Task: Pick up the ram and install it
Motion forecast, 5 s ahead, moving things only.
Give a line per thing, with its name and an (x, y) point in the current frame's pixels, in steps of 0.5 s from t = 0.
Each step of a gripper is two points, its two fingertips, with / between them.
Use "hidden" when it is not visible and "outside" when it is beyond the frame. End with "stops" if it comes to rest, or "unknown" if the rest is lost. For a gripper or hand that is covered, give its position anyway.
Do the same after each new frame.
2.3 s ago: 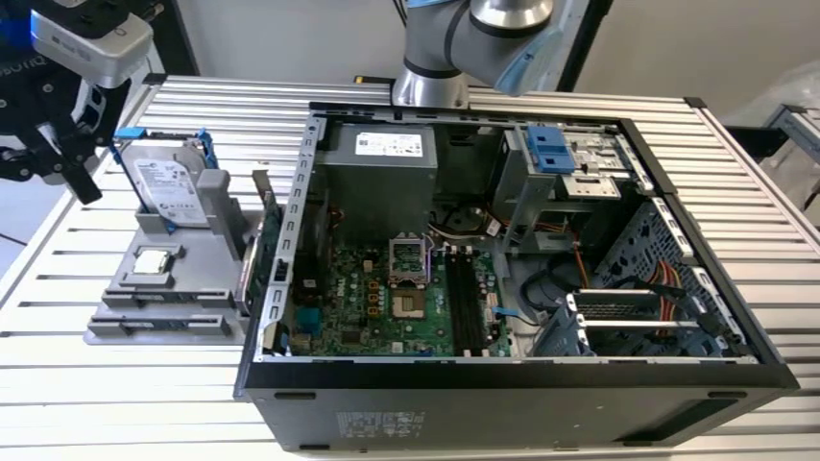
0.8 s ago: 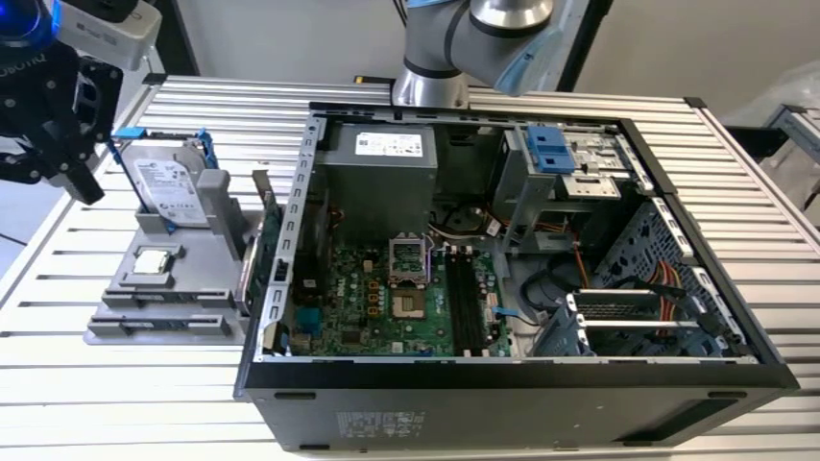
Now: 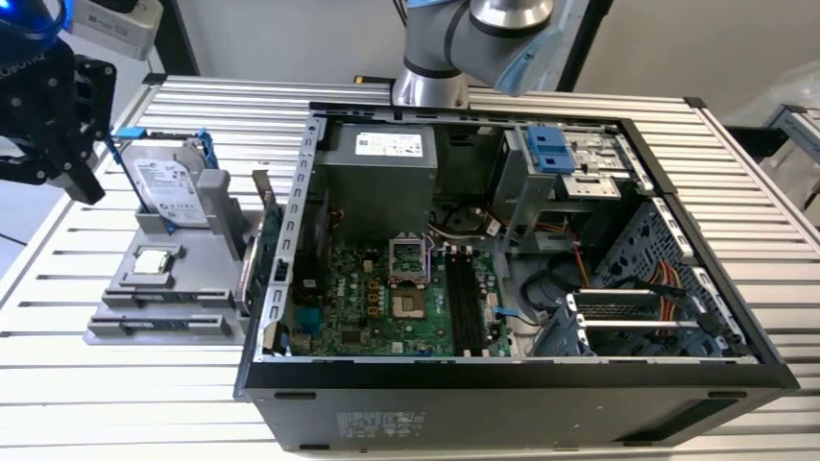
gripper: (89, 196)/(89, 196) (90, 196)/(90, 196) (89, 197)/(89, 197) (89, 197)/(89, 197) (89, 197)/(89, 197) (89, 197)/(89, 197) (89, 197)/(89, 197) (89, 197)/(89, 197) (89, 197)/(89, 197) (103, 151)/(56, 226) (102, 151)/(57, 226)

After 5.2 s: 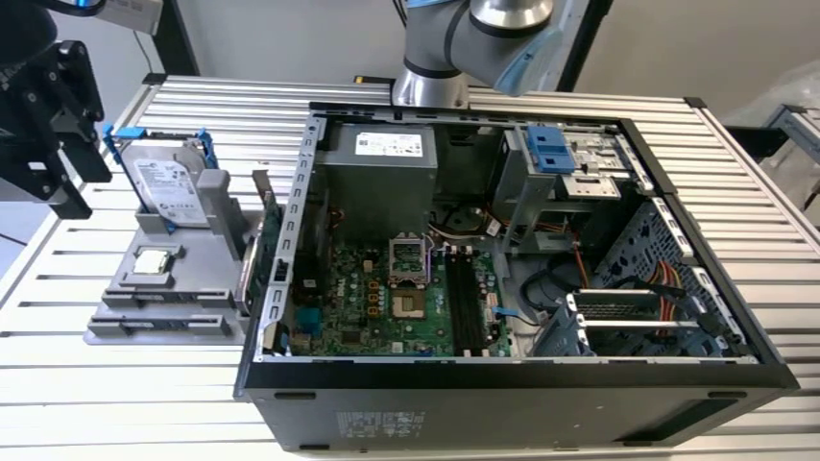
gripper: (102, 151)/(57, 226) (101, 151)/(58, 226) (101, 151)/(58, 226) (101, 151)/(59, 227) (101, 152)/(60, 228) (103, 154)/(62, 230) (104, 157)/(64, 233) (106, 160)/(66, 235) (108, 163)/(68, 238) (109, 165)/(70, 240) (112, 170)/(74, 245)

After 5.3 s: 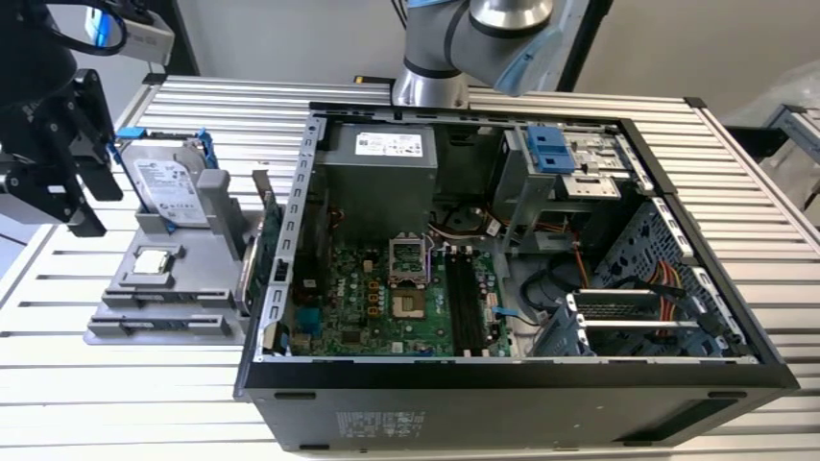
gripper: (113, 171)/(75, 246) (114, 174)/(77, 248) (115, 176)/(79, 251) (117, 178)/(81, 253) (118, 180)/(82, 255) (119, 182)/(84, 257) (121, 185)/(86, 259) (122, 187)/(87, 261) (123, 189)/(89, 263) (125, 192)/(91, 266) (127, 195)/(94, 269)

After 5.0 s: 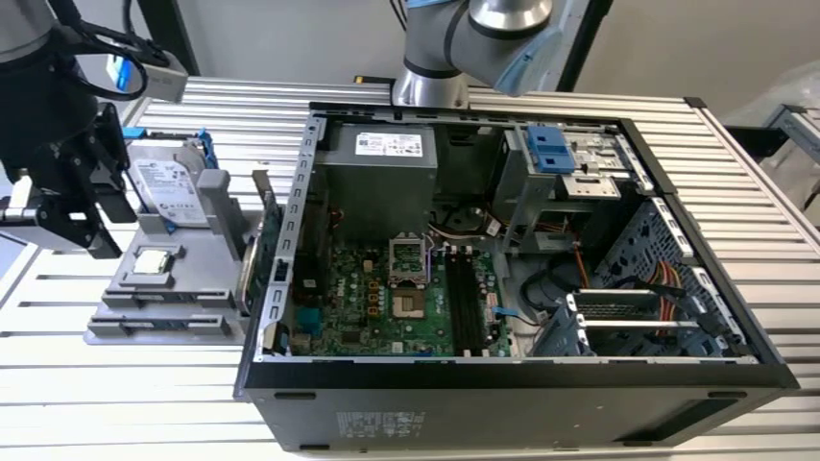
gripper: (127, 195)/(94, 269) (129, 198)/(96, 272) (131, 201)/(97, 275) (133, 204)/(99, 277) (135, 207)/(101, 280) (136, 210)/(103, 283) (138, 213)/(104, 286) (139, 216)/(106, 288) (141, 219)/(109, 291) (143, 222)/(112, 294) (145, 225)/(114, 297)

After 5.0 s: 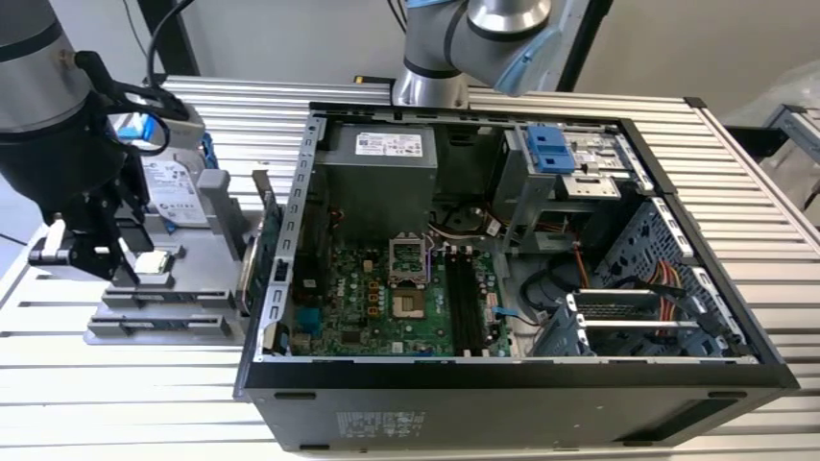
gripper: (145, 225)/(114, 297) (145, 226)/(114, 298) (146, 226)/(115, 298) (147, 228)/(116, 299) (148, 230)/(117, 301) (148, 231)/(118, 302) (149, 231)/(119, 303) (150, 233)/(120, 304) (151, 236)/(122, 307) stops

